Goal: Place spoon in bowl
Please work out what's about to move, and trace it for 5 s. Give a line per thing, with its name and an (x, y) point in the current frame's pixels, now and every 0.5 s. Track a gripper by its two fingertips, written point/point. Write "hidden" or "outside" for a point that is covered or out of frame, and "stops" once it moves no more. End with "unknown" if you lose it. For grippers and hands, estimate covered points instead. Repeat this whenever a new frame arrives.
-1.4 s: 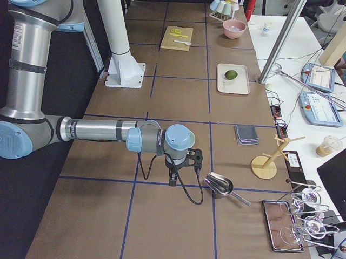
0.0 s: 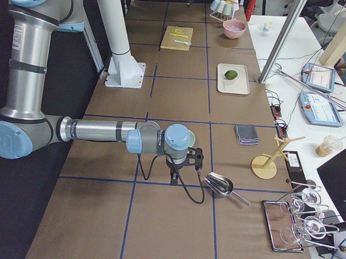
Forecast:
light green bowl: (185, 139) (185, 139) (185, 139) (185, 139) (185, 139) (185, 135) (185, 115) (186, 95) (186, 77) (186, 76) (185, 74)
left gripper: (174, 185)/(174, 178) (178, 176)/(178, 169) (182, 167)/(182, 160) (185, 159)/(185, 153) (185, 156)/(185, 150) (184, 149)/(185, 144) (185, 126)/(185, 122) (185, 103)/(186, 100) (185, 83)/(186, 81) stops
right gripper: outside outside outside (185, 25)/(185, 22) (185, 25)/(185, 22) (185, 26)/(185, 22) (183, 30)/(184, 26) (182, 34)/(182, 31) (181, 38)/(181, 34) (181, 40)/(181, 36) (181, 41)/(181, 38)

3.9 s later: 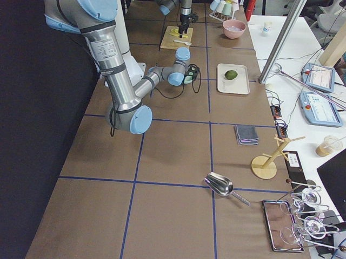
white spoon: (183, 43) (183, 43) (183, 43) (183, 43) (183, 43) (183, 43) (183, 42) (183, 42) (183, 43) (181, 51) (180, 59)
left gripper: (185, 84)/(186, 81) (185, 82)/(185, 80) (184, 81)/(185, 79) (186, 82)/(186, 79) (187, 84)/(187, 80) (187, 87)/(187, 82) (187, 87)/(187, 83) (187, 87)/(187, 83) (187, 88)/(187, 83) (187, 92)/(187, 87) (187, 96)/(187, 91)
right gripper: (181, 38)/(181, 34) (181, 39)/(181, 36) (181, 41)/(181, 37) (181, 42)/(181, 39) (181, 43)/(181, 40) (181, 43)/(182, 41) (182, 43)/(182, 41) (182, 43)/(182, 41) (182, 44)/(182, 42) (181, 52)/(181, 50) (181, 59)/(181, 57)

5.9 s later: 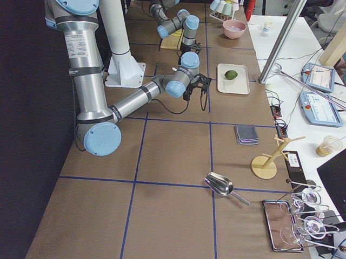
left gripper: (186, 100)/(187, 96) (189, 125)/(189, 119) (192, 147)/(192, 141) (195, 169)/(195, 163) (195, 180)/(195, 173) (194, 182)/(194, 176) (193, 184)/(193, 178) stops
right gripper: (181, 71)/(182, 69) (188, 46)/(189, 42) outside outside outside outside outside outside outside outside outside

